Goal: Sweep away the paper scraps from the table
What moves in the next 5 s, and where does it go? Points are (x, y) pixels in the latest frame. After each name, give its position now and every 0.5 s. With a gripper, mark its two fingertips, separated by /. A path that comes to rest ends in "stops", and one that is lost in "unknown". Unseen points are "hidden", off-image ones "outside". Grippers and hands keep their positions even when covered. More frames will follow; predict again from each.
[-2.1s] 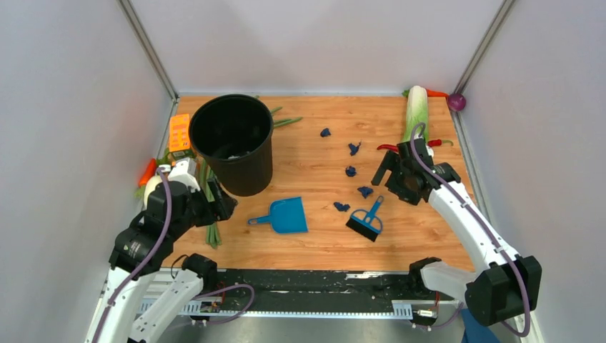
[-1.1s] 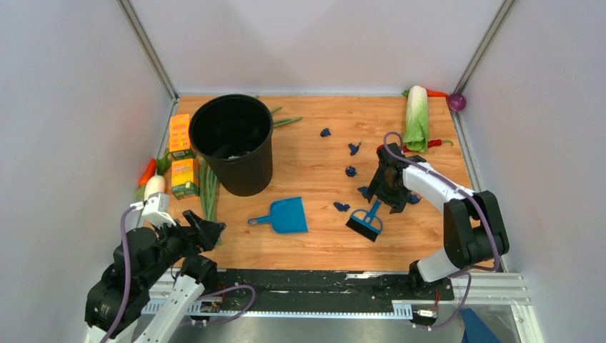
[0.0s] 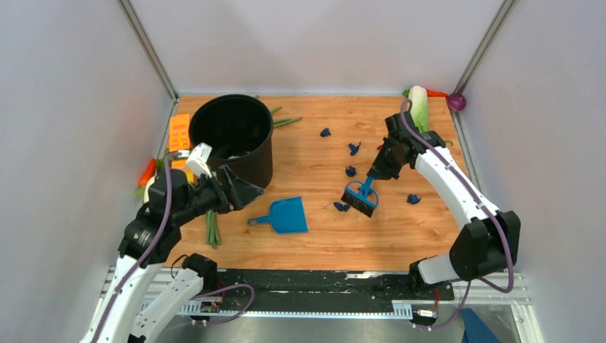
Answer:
blue hand brush: (361, 196) (341, 176) (336, 174) (333, 173) (329, 175) (319, 187) (314, 191) (313, 194) (317, 193) (318, 195) (321, 190)
robot's left gripper: (248, 193)/(264, 189) (297, 167)/(312, 164) (309, 162)/(322, 162) (316, 164)/(321, 163) (319, 159)/(319, 159) (316, 175)/(316, 175) (305, 173)/(305, 173) (306, 175)/(306, 175) (312, 175)/(312, 175) (314, 175)/(314, 175) (306, 171)/(316, 170)
robot's right gripper: (370, 175)/(373, 176) (352, 154)/(355, 156) (343, 151)/(345, 153) (339, 148)/(341, 150) (330, 145)/(351, 157) (338, 170)/(347, 165) (351, 172)/(357, 164) (347, 168)/(349, 165) (349, 176)/(350, 173) stops

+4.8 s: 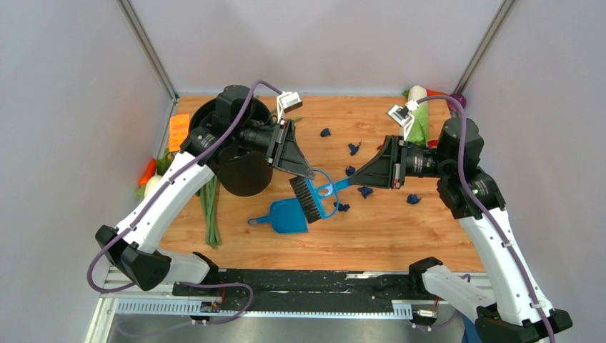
blue hand brush: (318, 195) (326, 181) (331, 189) (336, 197) (338, 200) (340, 202) (340, 195) (331, 184) (324, 184) (322, 182) (324, 193)
blue dustpan: (283, 216) (283, 216) (283, 216) (283, 216) (283, 216) (284, 213) (295, 197) (308, 187) (307, 187) (306, 189) (304, 197)
robot's left gripper: (315, 176)/(315, 175) (250, 184)/(272, 194) (263, 200)/(272, 222) (249, 213)/(255, 235) (250, 217)/(255, 238) (261, 218)/(264, 227) (273, 212)/(273, 212) (288, 200)/(288, 200) (283, 197)/(283, 197) (283, 202)/(283, 202) (286, 220)/(286, 220)
robot's right gripper: (349, 178)/(349, 178) (349, 170)/(350, 170) (353, 177)/(354, 177) (361, 187)/(362, 187) (359, 187)/(360, 187) (361, 189)/(362, 189) (363, 186)/(364, 186) (348, 169)/(349, 170) (345, 175)/(346, 176) (342, 169)/(343, 170) (344, 191)/(345, 191)

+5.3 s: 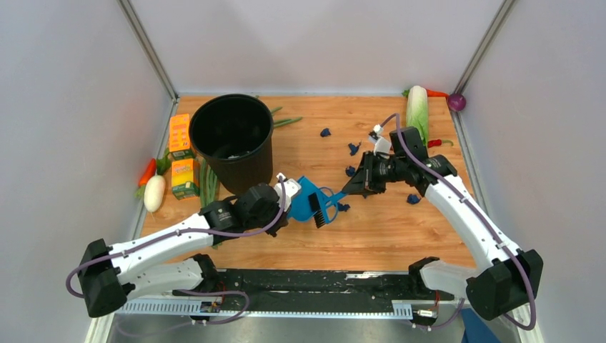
blue hand brush: (326, 205) (333, 177) (381, 166) (389, 182) (371, 189) (358, 192) (347, 192) (346, 192) (346, 189) (343, 179) (341, 178)
blue dustpan: (302, 203) (304, 207) (305, 225) (307, 221) (316, 217) (321, 213) stops
dark blue paper scrap: (365, 191) (365, 191) (365, 191) (364, 191) (360, 192) (352, 192) hidden hidden hidden hidden hidden
robot's left gripper: (286, 222)/(286, 222) (285, 221)/(285, 221) (285, 234)/(285, 234) (284, 229)/(284, 229) (296, 221)/(296, 221) (300, 218)/(300, 218) stops
robot's right gripper: (344, 190)/(345, 190) (347, 162)/(348, 163) (393, 151)/(395, 151) (390, 171)/(392, 171) (370, 175)/(371, 174) (360, 178)/(362, 178) (346, 180)/(347, 180) (346, 179)/(347, 179) (354, 176)/(356, 176) (343, 170)/(344, 170) (338, 169)/(339, 169)

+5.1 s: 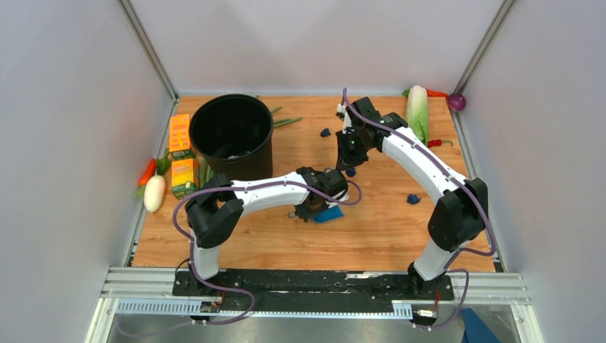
blue hand brush: (341, 178) (345, 168) (358, 159) (377, 166) (378, 177) (376, 183) (374, 186) stops
blue dustpan: (321, 209) (323, 201) (328, 189) (334, 175) (333, 154) (317, 139) (295, 128) (274, 117) (250, 111) (245, 101) (238, 74)
dark blue paper scrap: hidden hidden hidden hidden (324, 151) (311, 144) (290, 134) (270, 123) (246, 122) hidden hidden
dark blue paper scrap: hidden hidden hidden hidden (326, 143) (311, 137) (288, 127) (264, 117) (241, 118) hidden hidden
robot's left gripper: (299, 214)/(299, 214) (299, 208)/(299, 208) (307, 193)/(307, 193) (309, 187)/(309, 187) (315, 172)/(315, 172) (297, 161)/(297, 161) (287, 149)/(287, 149) (277, 138)/(277, 138) (257, 138)/(257, 138) (255, 126)/(255, 126) (255, 104)/(255, 104)
robot's right gripper: (338, 169)/(340, 169) (347, 157)/(348, 157) (370, 145)/(372, 145) (386, 156)/(388, 157) (388, 167)/(390, 167) (386, 173)/(387, 173) (384, 175)/(386, 176) stops

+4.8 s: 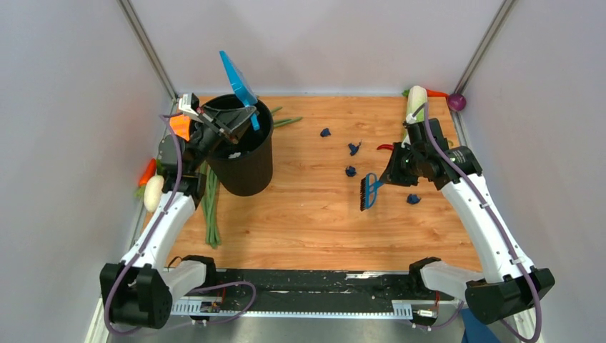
blue hand brush: (371, 190) (372, 189) (373, 181) (376, 178) (389, 178) (417, 185) (428, 187) (419, 197) (395, 196) (370, 196) (353, 197)
blue dustpan: (240, 84) (236, 56) (247, 95) (251, 103) (277, 124) (311, 173) (321, 196) (322, 200) (319, 204) (317, 208) (314, 211)
dark blue paper scrap: (413, 199) (413, 199) (413, 199) (413, 199) (413, 199) (413, 199) (413, 199) (411, 199) (388, 203) (363, 207) (345, 211)
robot's left gripper: (254, 108)/(254, 108) (250, 88)/(250, 88) (255, 123)/(255, 123) (257, 131)/(257, 131) (278, 135)/(278, 135) (294, 192)/(294, 192) (302, 208)/(302, 208) (302, 211)/(302, 211) (300, 211)/(300, 211) (296, 219)/(296, 219) (295, 220)/(295, 220)
robot's right gripper: (382, 179)/(384, 180) (383, 178)/(385, 179) (386, 172)/(387, 172) (387, 168)/(388, 169) (399, 166)/(401, 167) (423, 169)/(424, 169) (432, 172)/(434, 173) (416, 182)/(418, 182) (383, 187)/(384, 186) (368, 185)/(369, 185) (355, 184)/(357, 184)

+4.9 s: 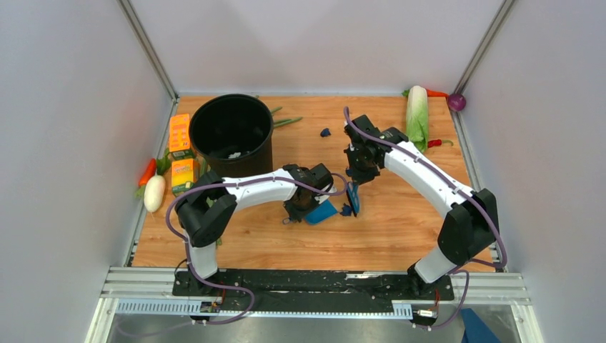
blue hand brush: (353, 197) (352, 200) (352, 198) (350, 192) (349, 185) (351, 188) (348, 201) (346, 210) (351, 203) (380, 197) (382, 199)
blue dustpan: (314, 210) (311, 214) (309, 219) (313, 220) (318, 222) (320, 223) (320, 223) (320, 223) (321, 222) (327, 216) (333, 207)
dark blue paper scrap: (346, 210) (343, 211) (342, 211) (340, 211) (339, 211) (336, 213) (332, 219) (328, 223) (328, 222) (335, 214) (342, 205)
robot's left gripper: (295, 220)/(295, 220) (288, 221)/(288, 221) (289, 232)/(289, 232) (296, 231)/(296, 231) (296, 230)/(296, 230) (297, 230)/(297, 230) (297, 230)/(297, 230) (296, 231)/(296, 231) (297, 231)/(297, 231) (305, 221)/(305, 221) (308, 213)/(308, 213)
robot's right gripper: (355, 183)/(357, 183) (354, 186)/(356, 186) (355, 187)/(356, 187) (342, 189)/(343, 189) (346, 180)/(348, 180) (362, 180)/(364, 180) (349, 198)/(351, 198) (347, 201)/(349, 200) (358, 190)/(360, 190) (387, 190)/(388, 190) (389, 191)/(391, 192)

